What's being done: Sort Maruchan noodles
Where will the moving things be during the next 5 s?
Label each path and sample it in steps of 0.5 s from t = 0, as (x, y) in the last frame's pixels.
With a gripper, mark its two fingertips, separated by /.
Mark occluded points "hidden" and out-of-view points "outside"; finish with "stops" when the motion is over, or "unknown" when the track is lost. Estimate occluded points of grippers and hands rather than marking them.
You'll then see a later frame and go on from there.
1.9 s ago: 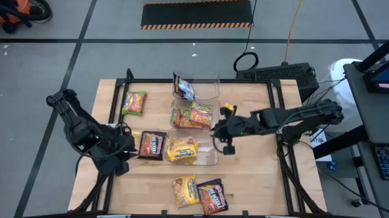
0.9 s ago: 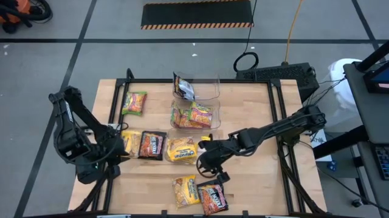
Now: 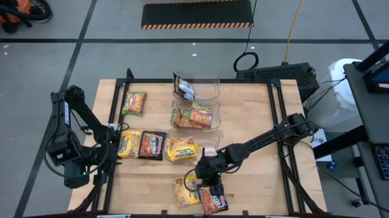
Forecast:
clear plastic container: (192, 147) (193, 148) (194, 151) (195, 153) (198, 150) (199, 148) stops
robot's right gripper: (203, 187)/(202, 184) (204, 186)/(203, 183) (198, 184)/(198, 180) (202, 196)/(202, 193) (206, 188)/(205, 185) (202, 177)/(202, 173) (214, 182)/(213, 178) (225, 197)/(225, 194) (219, 198)/(220, 195) (218, 198)/(220, 195) (222, 194)/(224, 192)

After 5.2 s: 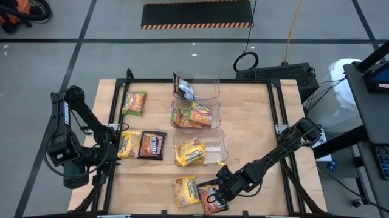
black and orange yakisoba packet: (213, 197) (212, 197) (211, 196) (208, 197) (204, 199) hidden (211, 196) (215, 193) (215, 193) stops
robot's left gripper: (121, 160)/(121, 165) (121, 160)/(121, 165) (121, 160)/(121, 165) (121, 160)/(121, 165) (121, 160)/(121, 165) (121, 160)/(121, 165) (121, 160)/(121, 165) (133, 158)/(133, 163) (156, 173)/(155, 177) (170, 178)/(168, 182) (181, 186)/(180, 190)
robot's right gripper: (222, 194)/(224, 192) (221, 196)/(223, 194) (219, 195)/(221, 193) (214, 193)/(216, 191) (212, 194)/(213, 193) (213, 194)/(213, 194) (219, 190)/(219, 190) (220, 187)/(220, 187) stops

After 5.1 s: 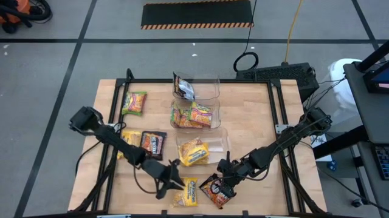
robot's left gripper: (185, 187)/(183, 191) (189, 193)/(188, 196) (193, 197)/(193, 201) (197, 192)/(197, 196) (199, 190)/(199, 194) (206, 197)/(206, 201) (203, 193)/(204, 197) (203, 193)/(204, 196) (207, 190)/(208, 193) (208, 190)/(209, 193) (209, 186)/(210, 190)

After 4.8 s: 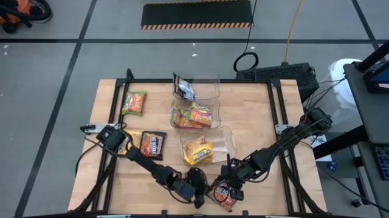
black and orange yakisoba packet: (224, 194) (224, 194) (224, 194) (224, 193) (224, 193) (225, 191) (224, 182) (232, 176) (231, 161) (229, 146) (215, 120)
robot's left gripper: (209, 187)/(210, 190) (210, 188)/(210, 191) (210, 190)/(210, 192) (210, 191)/(210, 191) (212, 193)/(212, 193) (216, 193)/(216, 193) (228, 188)/(228, 188) (236, 179)/(236, 179) (237, 167)/(237, 167) (234, 149)/(234, 149) (223, 123)/(223, 123)
robot's right gripper: (228, 187)/(228, 187) (228, 187)/(228, 187) (228, 187)/(228, 187) (228, 187)/(228, 187) (227, 185)/(227, 185) (229, 184)/(229, 184) (233, 169)/(233, 169) (236, 163)/(236, 163) (240, 147)/(240, 147) (244, 137)/(244, 137) (246, 134)/(246, 134)

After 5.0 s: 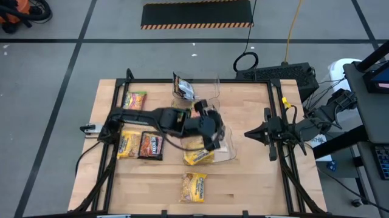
black and orange yakisoba packet: (215, 120) (204, 101) (192, 87) (186, 82) (188, 85) (191, 89) stops
robot's left gripper: (223, 123)/(223, 123) (209, 96)/(209, 96) (199, 79)/(199, 79) (192, 69)/(192, 69) (196, 79)/(196, 79) (193, 88)/(193, 88) (191, 90)/(191, 90) (192, 91)/(192, 92) (189, 88)/(189, 89) (185, 80)/(185, 81) (171, 93)/(171, 94)

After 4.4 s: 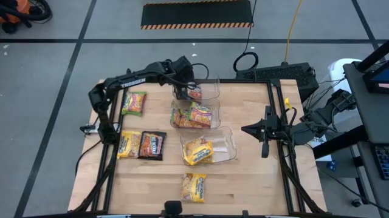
clear plastic container: (208, 146) (208, 146) (208, 146) (208, 146) (208, 146) (208, 146) (208, 146) (208, 146) (207, 146) (201, 147) (199, 147)
yellow Maruchan packet: (198, 151) (198, 151) (198, 151) (198, 151) (198, 151) (198, 151) (198, 151) (198, 151) (197, 151) (191, 151) (189, 151)
robot's left gripper: (186, 82)/(186, 83) (174, 90)/(174, 91) (164, 110)/(164, 111) (159, 135)/(159, 136) (168, 146)/(168, 147) (175, 151)/(175, 152) (173, 152)/(174, 152) (174, 149)/(174, 150) (179, 149)/(179, 150) (175, 149)/(175, 150) (172, 147)/(173, 148)
robot's right gripper: (242, 128)/(242, 128) (242, 128)/(242, 128) (232, 140)/(232, 140) (232, 137)/(232, 137) (247, 132)/(247, 132) (251, 137)/(251, 137) (239, 145)/(239, 145) (235, 144)/(235, 144) (233, 148)/(233, 148) (226, 151)/(226, 151) (223, 149)/(223, 149)

